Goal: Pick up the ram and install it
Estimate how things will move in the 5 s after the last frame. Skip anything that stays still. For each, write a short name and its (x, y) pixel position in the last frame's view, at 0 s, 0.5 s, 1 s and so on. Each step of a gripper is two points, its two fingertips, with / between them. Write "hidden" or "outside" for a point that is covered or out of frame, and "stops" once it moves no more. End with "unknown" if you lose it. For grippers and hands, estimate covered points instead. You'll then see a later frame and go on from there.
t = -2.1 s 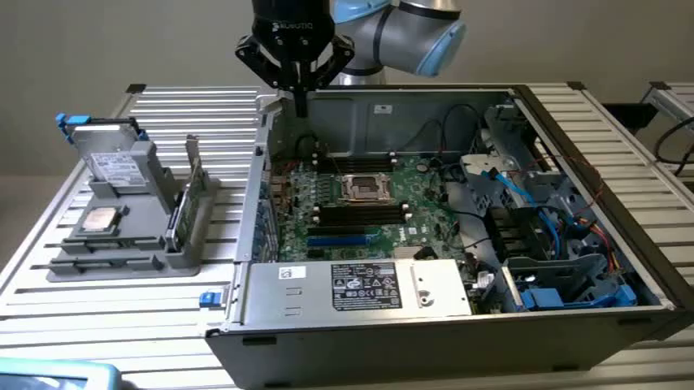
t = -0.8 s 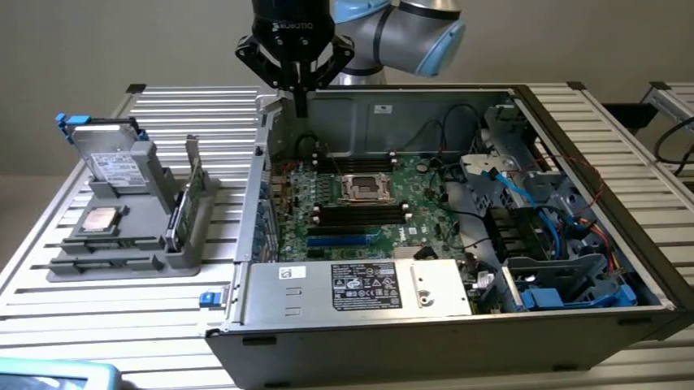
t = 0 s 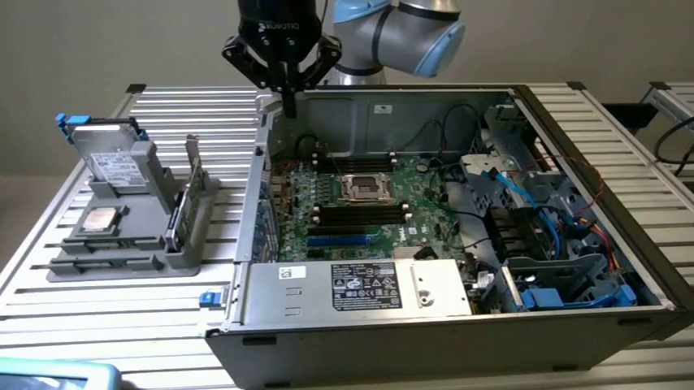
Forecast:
gripper: (294, 113)/(293, 113) (275, 116)/(274, 116) (255, 119)/(255, 119) (236, 123)/(236, 123) (218, 127)/(217, 127) (199, 131)/(198, 131) (180, 135)/(179, 135) (161, 139)/(161, 139) (143, 144)/(142, 144) (125, 148)/(124, 148) (108, 154)/(108, 154)

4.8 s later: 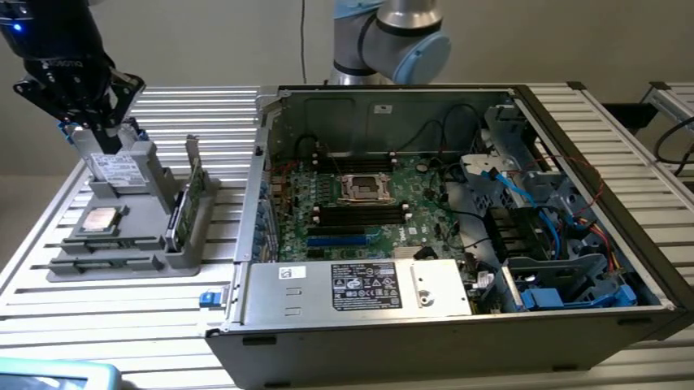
gripper: (115, 151)/(114, 151) (99, 158)/(99, 158) (84, 164)/(83, 164) (69, 170)/(69, 170) (67, 173)/(67, 173) (68, 174)/(68, 174) (68, 174)/(68, 174) (73, 174)/(63, 174) (78, 174)/(57, 174) stops

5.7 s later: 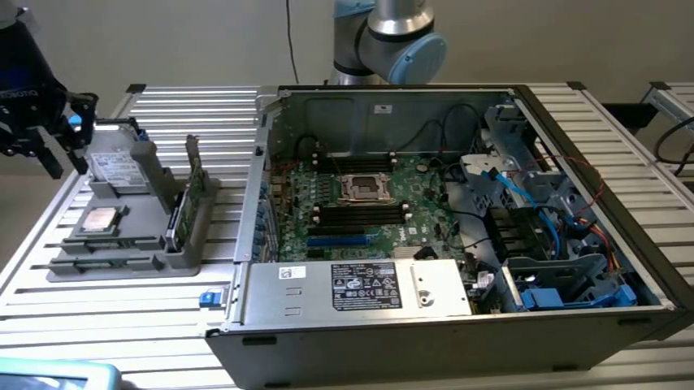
gripper: (81, 174)/(57, 178) (81, 174)/(57, 179) (83, 174)/(59, 181) (84, 175)/(60, 182) (85, 175)/(62, 183) (86, 175)/(63, 185) (87, 176)/(65, 186) (87, 176)/(67, 187) stops

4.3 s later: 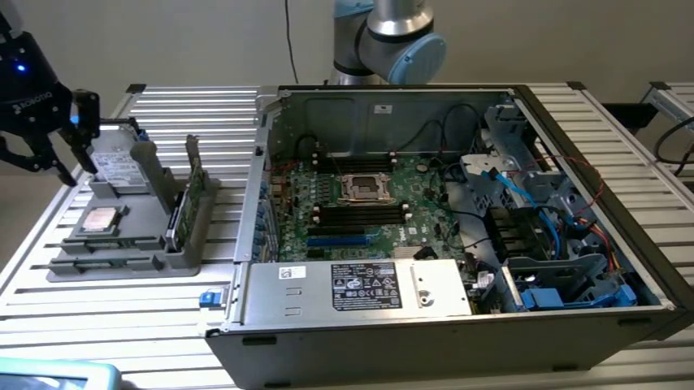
gripper: (88, 175)/(69, 187) (88, 174)/(71, 187) (89, 174)/(73, 187) (89, 173)/(74, 187) (87, 175)/(73, 189) (82, 176)/(68, 189) (75, 177)/(62, 190) (73, 179)/(60, 192) (72, 181)/(60, 194) (71, 184)/(61, 197) (68, 189)/(59, 202)

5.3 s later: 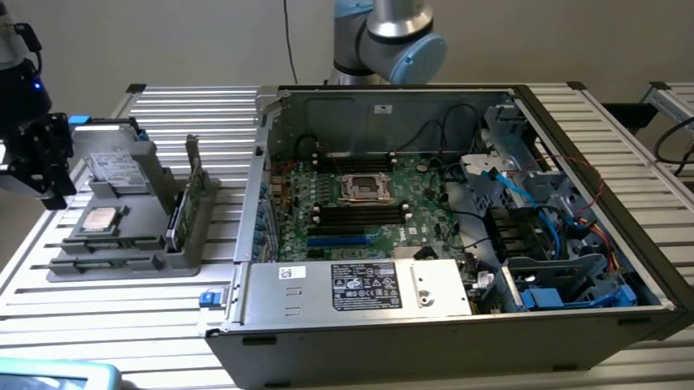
gripper: (66, 196)/(57, 210) (61, 210)/(51, 224) (59, 212)/(49, 227) (55, 221)/(45, 237) (56, 229)/(47, 246) (57, 234)/(48, 251) (62, 235)/(53, 253) (69, 238)/(61, 256) (80, 241)/(72, 259) (87, 245)/(80, 262) (90, 249)/(83, 266)

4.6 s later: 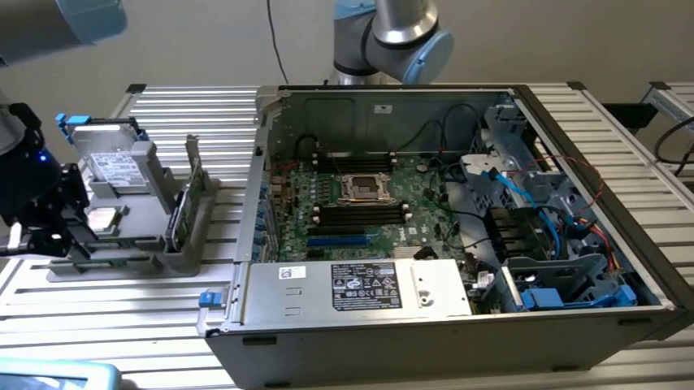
gripper: (87, 245)/(80, 263) (91, 249)/(84, 267) (94, 253)/(88, 270) (99, 252)/(93, 269) (103, 250)/(97, 267) (95, 254)/(89, 271) (101, 258)/(95, 274) (104, 258)/(99, 274) (104, 259)/(99, 274) (103, 265)/(101, 268) (100, 264)/(100, 267)

